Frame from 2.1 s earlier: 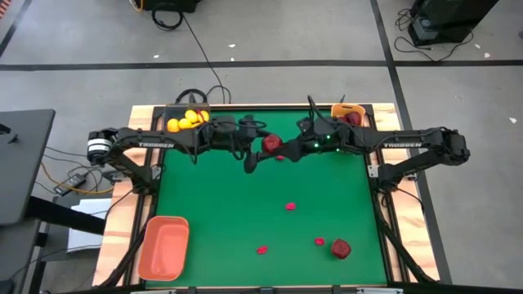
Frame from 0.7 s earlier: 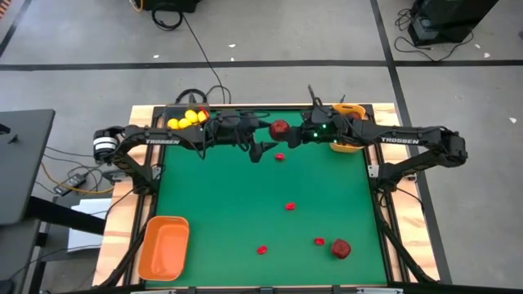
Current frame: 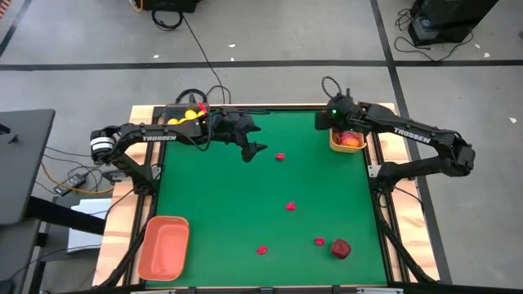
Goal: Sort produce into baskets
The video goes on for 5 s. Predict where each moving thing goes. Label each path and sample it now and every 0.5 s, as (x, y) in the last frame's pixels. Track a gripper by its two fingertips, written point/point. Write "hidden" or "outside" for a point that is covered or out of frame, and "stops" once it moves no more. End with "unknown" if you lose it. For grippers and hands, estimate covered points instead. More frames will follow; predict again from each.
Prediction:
robot's left gripper: (261, 130)/(267, 147) (257, 120)/(264, 136) (256, 115)/(263, 131) (257, 118)/(264, 132) (266, 127)/(272, 144) (273, 156)/(280, 176) (275, 180)/(280, 203) (277, 182)/(281, 206) (276, 183)/(280, 207) (275, 182)/(280, 203) (251, 152)/(259, 171)
robot's right gripper: (321, 120)/(336, 121) (345, 122)/(361, 124) (340, 133)/(359, 134) (330, 123)/(349, 124) (316, 154)/(332, 148) (324, 202)/(326, 184) (337, 225)/(333, 206) (353, 256)/(343, 235) (346, 263)/(336, 240) (343, 254)/(339, 238) (320, 222)/(322, 207)

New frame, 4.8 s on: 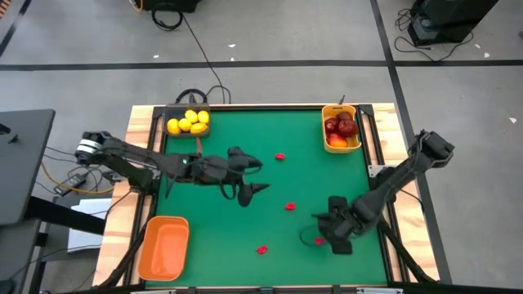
dark red pomegranate: hidden hidden (314, 141) (329, 114) (336, 105) (336, 110) (336, 111) (336, 111) (336, 111) hidden (336, 111)
robot's left gripper: (263, 165)/(270, 185) (238, 150)/(246, 169) (251, 149)/(254, 169) (263, 118)/(269, 134) (261, 114)/(270, 128) (262, 122)/(270, 132) (265, 129)/(272, 139) (268, 135)/(275, 145) (270, 137)/(275, 150) (255, 130)/(255, 146) (240, 150)/(235, 166)
robot's right gripper: (331, 240)/(330, 223) (308, 189)/(314, 176) (309, 150)/(318, 141) (329, 117)/(340, 110) (329, 112)/(340, 106) (328, 108)/(344, 100) (324, 102)/(339, 96) (320, 109)/(334, 100) (307, 114)/(318, 103) (289, 122)/(300, 116) (274, 159)/(283, 154)

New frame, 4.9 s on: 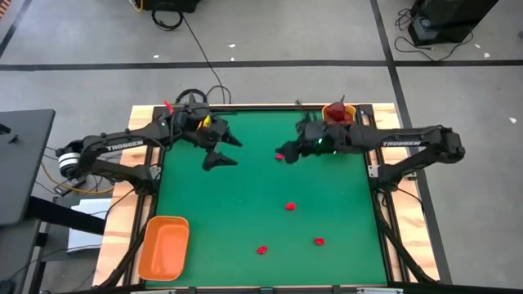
small red strawberry: (279, 156) (279, 156) (279, 156) (279, 156) (279, 156) hidden hidden hidden hidden (223, 150) (220, 150)
robot's left gripper: (242, 145)/(237, 163) (245, 151)/(242, 170) (252, 149)/(251, 169) (248, 149)/(249, 167) (222, 140)/(226, 157) (213, 138)/(218, 155) (214, 140)/(218, 159) (214, 142)/(217, 158) (219, 146)/(220, 155) (218, 144)/(221, 151) (221, 149)/(224, 155)
robot's right gripper: (276, 149)/(285, 144) (282, 186)/(293, 180) (297, 198)/(304, 186) (289, 186)/(295, 175) (278, 172)/(285, 163) (277, 167)/(284, 157) (278, 164)/(283, 157) (270, 168)/(270, 167) (233, 166)/(233, 165) (226, 154)/(227, 153) (224, 153)/(224, 152)

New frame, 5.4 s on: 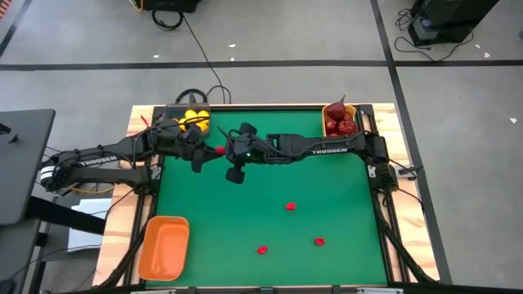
small red strawberry: (220, 150) (220, 152) (199, 149) (183, 170) hidden hidden hidden hidden (183, 231) stops
robot's left gripper: (222, 154)/(223, 156) (222, 156)/(222, 156) (201, 149)/(201, 149) (182, 173)/(182, 173) (163, 203)/(163, 203) (160, 233)/(160, 233) (158, 236)/(162, 241) (177, 244)/(181, 247) (229, 200)/(231, 204) (271, 192)/(274, 200) (277, 189)/(281, 200)
robot's right gripper: (224, 153)/(225, 151) (223, 158)/(224, 155) (222, 168)/(226, 158) (246, 174)/(250, 163) (275, 192)/(278, 182) (275, 201)/(278, 190) (282, 200)/(283, 189) (288, 189)/(289, 178) (304, 203)/(306, 193) (318, 203)/(321, 193) (325, 206)/(328, 196)

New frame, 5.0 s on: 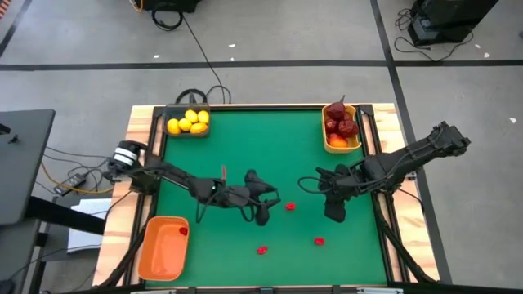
small red strawberry: (290, 207) (290, 207) (290, 207) (294, 203) (275, 199) (238, 208) (198, 220) hidden hidden (161, 230) (161, 230)
robot's left gripper: (277, 189)/(281, 200) (286, 196)/(288, 207) (288, 202)/(289, 212) (291, 198)/(292, 202) (277, 198)/(277, 198) (224, 201)/(224, 201) (183, 218)/(183, 218) (173, 226)/(173, 229) (171, 225)/(174, 235) (207, 217)/(209, 226) (255, 202)/(258, 212)
robot's right gripper: (325, 206)/(328, 196) (332, 205)/(334, 195) (336, 206)/(339, 196) (334, 205)/(338, 195) (333, 203)/(337, 193) (308, 189)/(312, 180) (299, 176)/(304, 168) (299, 170)/(305, 162) (307, 174)/(313, 166) (315, 191)/(319, 183) (321, 205)/(323, 196)

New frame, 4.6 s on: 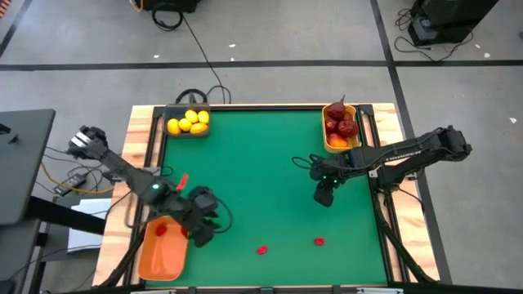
small red strawberry: (262, 250) (262, 250) (262, 250) (262, 250) (261, 248) (255, 241) (249, 234) (244, 228) hidden hidden hidden
robot's left gripper: (217, 216)/(219, 226) (262, 203)/(264, 212) (276, 210)/(277, 219) (272, 227)/(271, 237) (264, 243)/(262, 253) (266, 244)/(265, 254) (263, 242)/(263, 244) (242, 223)/(243, 225) (202, 217)/(204, 219) (172, 219)/(174, 221) (163, 235)/(166, 239)
robot's right gripper: (316, 193)/(320, 185) (325, 207)/(327, 198) (339, 218)/(340, 209) (343, 219)/(344, 210) (342, 218)/(343, 209) (342, 218)/(343, 209) (340, 215)/(341, 208) (326, 221)/(327, 214) (326, 218)/(328, 212) stops

